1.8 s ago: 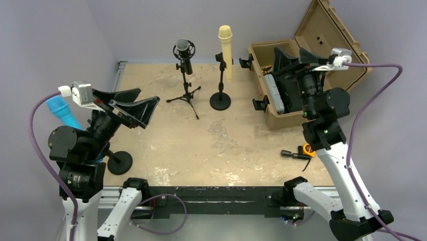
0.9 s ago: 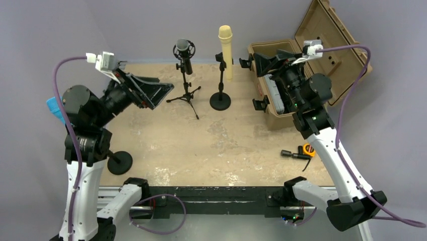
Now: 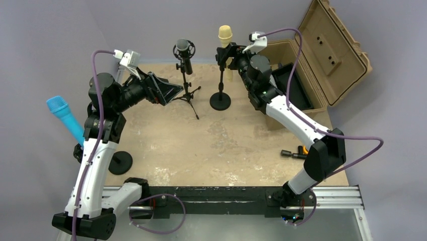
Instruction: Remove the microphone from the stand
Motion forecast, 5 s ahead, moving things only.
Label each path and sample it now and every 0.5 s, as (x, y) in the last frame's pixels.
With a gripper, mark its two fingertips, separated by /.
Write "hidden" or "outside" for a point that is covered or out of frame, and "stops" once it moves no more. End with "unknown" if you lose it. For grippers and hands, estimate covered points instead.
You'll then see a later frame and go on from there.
cream microphone: (227, 52) (228, 51) (228, 63) (212, 86) (198, 110) (195, 118) (195, 119) (195, 119) (198, 115) (228, 100) (238, 90)
black round-base microphone stand: (220, 85) (220, 85) (222, 92) (215, 114) (203, 132) (198, 137) (198, 137) (198, 137) (198, 137) (198, 136) (196, 134)
robot's left gripper: (168, 80)/(182, 87) (173, 82)/(186, 89) (178, 85)/(192, 93) (179, 90)/(193, 98) (157, 115)/(175, 129) (176, 119)/(188, 139) (187, 115)/(195, 136) (189, 117)/(195, 134) (191, 121)/(193, 127) (189, 123)/(192, 130) (183, 117)/(188, 124)
robot's right gripper: (219, 48)/(237, 49) (224, 46)/(231, 46) (225, 55)/(231, 53) (210, 88)/(213, 82) (196, 118)/(196, 110) (196, 125)/(195, 117) (195, 125)/(195, 117) (195, 125)/(195, 117) (196, 124)/(195, 115) (220, 106)/(223, 97) (242, 79)/(248, 77)

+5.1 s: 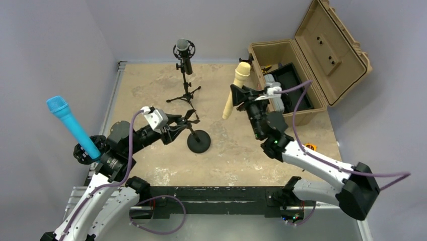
cream microphone: (236, 89) (228, 93) (236, 95) (239, 96) stops
robot's left gripper: (182, 117)/(187, 123) (179, 117)/(184, 123) (178, 119)/(183, 125) (178, 119)/(183, 125) (178, 118)/(183, 125) (178, 117)/(184, 123) (176, 112)/(188, 127) (169, 111)/(185, 128) (159, 109)/(177, 124) stops
robot's right gripper: (234, 84)/(240, 84) (224, 75)/(230, 75) (236, 90)/(241, 89) (238, 88)/(247, 87) (236, 87)/(246, 86) (217, 78)/(230, 75) (202, 84)/(213, 75) (199, 109)/(203, 98) (195, 117)/(195, 110) (187, 107)/(190, 104) (181, 110)/(184, 108)

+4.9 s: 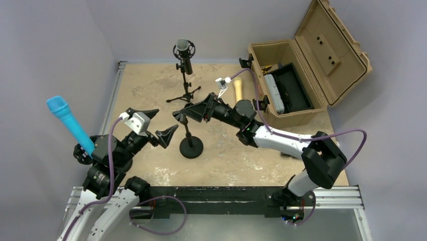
black round-base microphone stand: (188, 133) (188, 134) (189, 138) (190, 141) (219, 132) (251, 123) (259, 122) stops
robot's right gripper: (181, 110)/(185, 108) (181, 108)/(183, 108) (184, 119)/(186, 119) (186, 123)/(188, 123) (220, 113)/(222, 114) (260, 102)/(263, 105) (263, 103)/(271, 108) (272, 99)/(284, 104) (255, 68)/(267, 68) (185, 82)/(196, 75) (179, 81)/(188, 74)

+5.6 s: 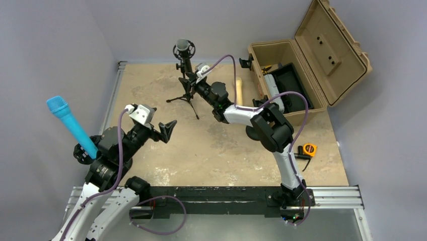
black microphone with silver head: (185, 56) (184, 58) (177, 69) (167, 89) (164, 96) (164, 97) (164, 97) (164, 97) (162, 87) (189, 56) (211, 64)
black tripod stand with shock mount: (184, 81) (182, 83) (177, 94) (172, 113) (170, 119) stops
robot's left gripper: (157, 108)/(176, 120) (157, 108)/(176, 120) (158, 108)/(177, 120) (156, 108)/(175, 119) (143, 107)/(164, 113) (131, 109)/(154, 113) stops
robot's right gripper: (179, 78)/(185, 74) (179, 78)/(181, 76) (174, 89)/(175, 88) (168, 113)/(169, 111) (170, 120)/(178, 112) (160, 87)/(177, 79) (154, 89)/(170, 81) (153, 87)/(163, 82) (151, 85)/(162, 79) (177, 40)/(190, 34) (209, 38)/(223, 37)

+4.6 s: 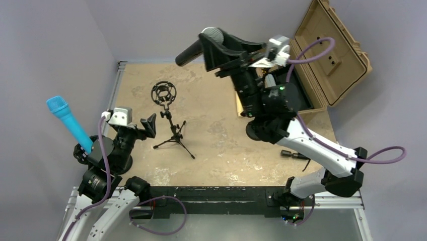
black microphone with silver head: (199, 46) (215, 70) (223, 92) (227, 98) (228, 97) (230, 101) stops
robot's left gripper: (132, 109)/(154, 113) (134, 109)/(157, 113) (136, 109)/(158, 114) (136, 109)/(158, 114) (136, 109)/(158, 114) (136, 109)/(158, 114) (139, 109)/(161, 115) (150, 109)/(171, 118) stops
robot's right gripper: (202, 32)/(216, 27) (208, 51)/(220, 50) (215, 74)/(225, 73) (214, 75)/(223, 74) (219, 77)/(228, 77) (220, 80)/(230, 80) (220, 80)/(232, 81) (202, 71)/(216, 68) (182, 126)/(184, 115) (179, 131)/(180, 122) (179, 132)/(178, 122)

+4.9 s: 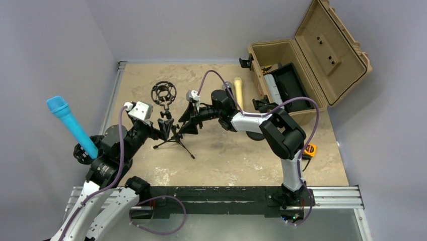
black tripod stand with shock mount: (170, 120) (170, 120) (170, 119) (171, 118) (172, 116) (172, 115) (173, 115) (173, 114) (175, 114) (178, 116) (179, 118)
robot's left gripper: (153, 110)/(173, 118) (153, 110)/(173, 118) (153, 110)/(173, 118) (153, 110)/(172, 118) (147, 109)/(169, 116) (154, 102)/(172, 105) (161, 104)/(171, 106) (156, 101)/(173, 104) (164, 104)/(172, 105) (168, 104)/(175, 106) (168, 105)/(176, 107)
robot's right gripper: (179, 132)/(178, 122) (177, 131)/(176, 124) (176, 130)/(176, 127) (178, 128)/(179, 124) (173, 126)/(175, 122) (174, 126)/(176, 122) (174, 124)/(177, 121) (175, 123)/(177, 120) (176, 123)/(178, 120) (179, 125)/(183, 123) (172, 132)/(184, 122)

